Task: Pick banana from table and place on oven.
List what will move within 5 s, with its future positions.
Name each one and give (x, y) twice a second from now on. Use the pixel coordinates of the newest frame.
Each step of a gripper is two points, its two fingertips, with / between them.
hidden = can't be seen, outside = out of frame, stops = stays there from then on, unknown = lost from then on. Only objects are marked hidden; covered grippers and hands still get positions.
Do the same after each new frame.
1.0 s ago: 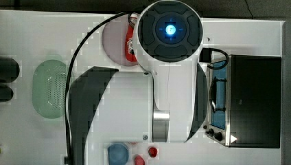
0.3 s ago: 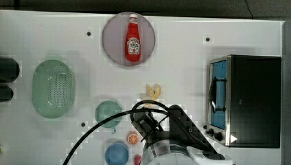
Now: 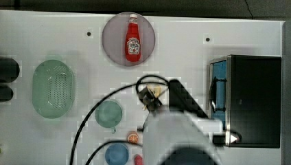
yellow peeled banana: (152, 95) (152, 95) hidden hidden hidden hidden (161, 82) (172, 78) (195, 73) (243, 86) (265, 106)
gripper: (171, 124)/(150, 98) (162, 104)/(148, 86) (159, 105)/(145, 90) (158, 105)/(146, 91) (154, 107)/(147, 98) (153, 104)/(149, 99) (157, 94)/(153, 88) (165, 93)/(158, 84) (193, 84)/(187, 74) (254, 96)/(247, 88) (286, 128)/(277, 117)

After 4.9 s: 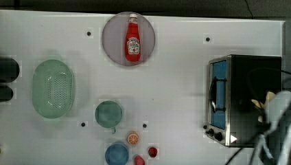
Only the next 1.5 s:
gripper: (278, 124)/(270, 115) outside/(275, 102) (264, 103)/(243, 85) (220, 114)/(198, 87)

